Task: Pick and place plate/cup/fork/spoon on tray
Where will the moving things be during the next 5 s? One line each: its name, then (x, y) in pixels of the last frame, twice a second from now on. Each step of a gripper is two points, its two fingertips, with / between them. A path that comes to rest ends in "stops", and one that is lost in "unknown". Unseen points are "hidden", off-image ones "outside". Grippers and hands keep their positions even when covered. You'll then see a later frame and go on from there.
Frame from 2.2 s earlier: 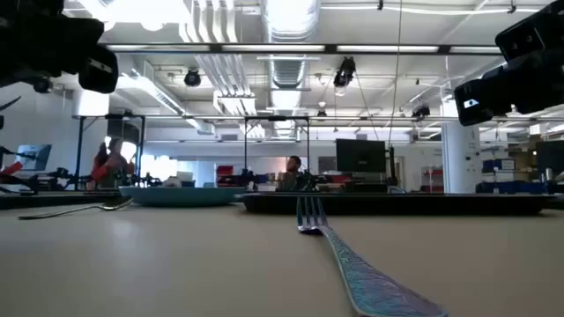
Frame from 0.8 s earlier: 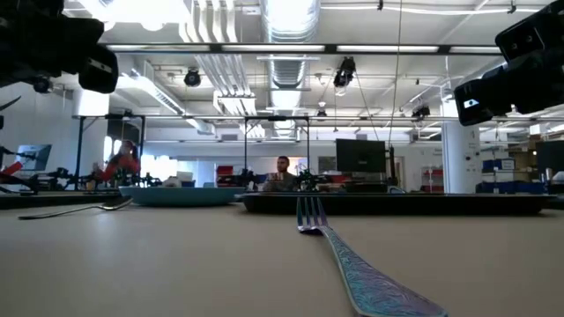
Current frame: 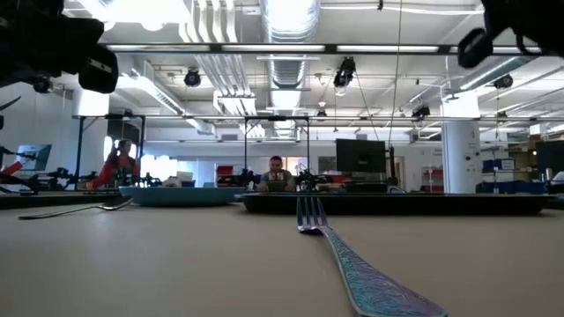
robot's left gripper: (98, 28)/(98, 28) (98, 26)/(98, 26) outside (142, 15)/(137, 5) (171, 91)/(169, 92) (199, 137)/(199, 136) (186, 170)/(188, 171) (177, 186)/(179, 188) (168, 206)/(170, 209) (173, 201)/(173, 202) (189, 165)/(189, 165)

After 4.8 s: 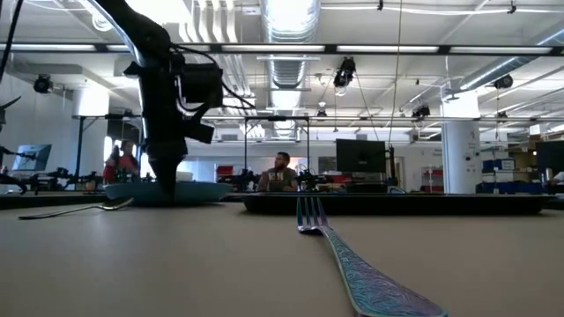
teal plate: (168, 194) (232, 178) (296, 162) (310, 165) (321, 172) (330, 179) (330, 192) stops
robot's left gripper: (173, 191)/(173, 191) (255, 100)/(255, 100) (299, 150)/(299, 150) (326, 150)/(326, 150) (325, 167)/(325, 167) (341, 174)/(341, 174) (331, 184)/(334, 182) (351, 102)/(354, 97) (281, 59)/(283, 57) (258, 132)/(258, 132) (283, 144)/(283, 144)

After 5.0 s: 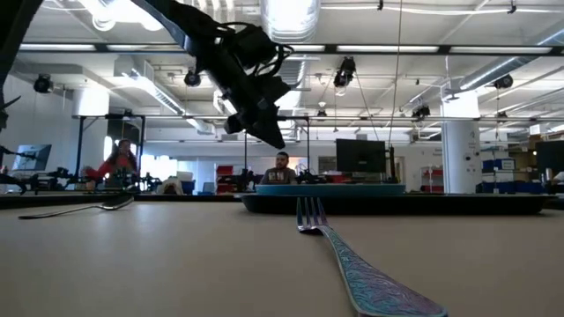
teal plate: (330, 192) (330, 192) (330, 192) (323, 192) (296, 192) (286, 192) stops
black tray: (395, 203) (395, 203) (395, 203) (384, 203) (353, 203) (341, 203) stops
robot's left gripper: (283, 144)/(283, 144) (268, 166)/(268, 166) (267, 185)/(267, 185) (255, 197)/(255, 197) (229, 203)/(229, 203) (227, 191)/(227, 191) (251, 106)/(251, 106) (222, 16)/(222, 16) (209, 14)/(209, 14) (206, 11)/(206, 11) (203, 25)/(203, 25)
robot's right gripper: outside outside outside outside outside outside outside outside outside outside/(459, 5) outside

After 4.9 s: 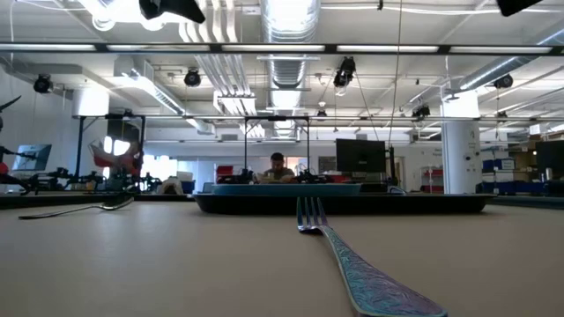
pink translucent cup: hidden hidden hidden hidden hidden (520, 106) (453, 89) (385, 72) (372, 105) (378, 129) (382, 138)
robot's left gripper: (204, 21)/(204, 21) (211, 16)/(211, 16) stops
robot's right gripper: outside outside outside outside outside (513, 50)/(513, 50) (412, 35)/(412, 35) (383, 51)/(383, 51) (383, 98)/(383, 98) (388, 120)/(388, 120) (397, 127)/(397, 127)

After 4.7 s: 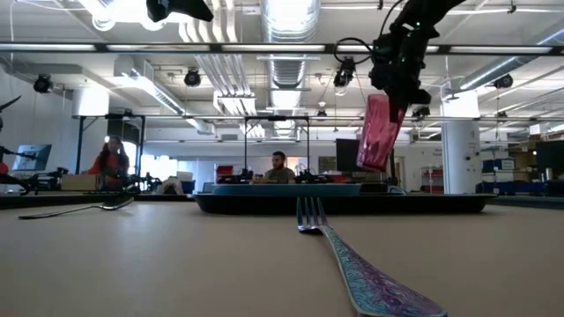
pink translucent cup: (381, 132) (383, 143) (386, 153) (391, 159) (391, 159) (391, 160) (387, 162) stops
robot's left gripper: (212, 17)/(212, 17) (212, 18)/(212, 18) (212, 18)/(212, 18) (212, 18)/(212, 18) (212, 18)/(212, 18) (212, 18)/(212, 18) (212, 18)/(212, 18) (212, 19)/(212, 19) (249, 84)/(249, 84) (309, 162)/(309, 162) (331, 165)/(331, 165)
robot's right gripper: (392, 120)/(392, 120) (398, 133)/(399, 133) (396, 141)/(396, 141) (399, 146)/(399, 146) (400, 146)/(400, 146) (399, 146)/(399, 146) (395, 145)/(398, 146) (379, 123)/(383, 125) (357, 32)/(357, 33) outside outside

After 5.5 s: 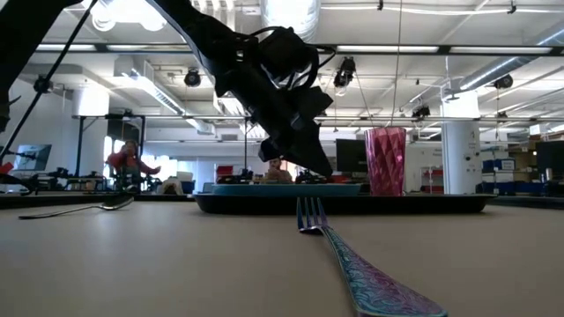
teal plate: (286, 192) (286, 192) (286, 192) (286, 192) (303, 190) (320, 188) (333, 187) stops
robot's left gripper: (329, 170)/(329, 170) (327, 161)/(327, 161) (247, 49)/(247, 49) (211, 35)/(211, 35) (212, 41)/(212, 41) (212, 41)/(212, 41) (213, 41)/(213, 41) (212, 47)/(212, 47) (167, 107)/(167, 107) (123, 144)/(125, 144) (123, 176)/(131, 172)
robot's right gripper: outside outside (345, 21)/(345, 21) (331, 118)/(331, 118) (334, 168)/(334, 168) (366, 183)/(366, 183) (400, 180)/(400, 180) (350, 88)/(350, 89) outside outside outside

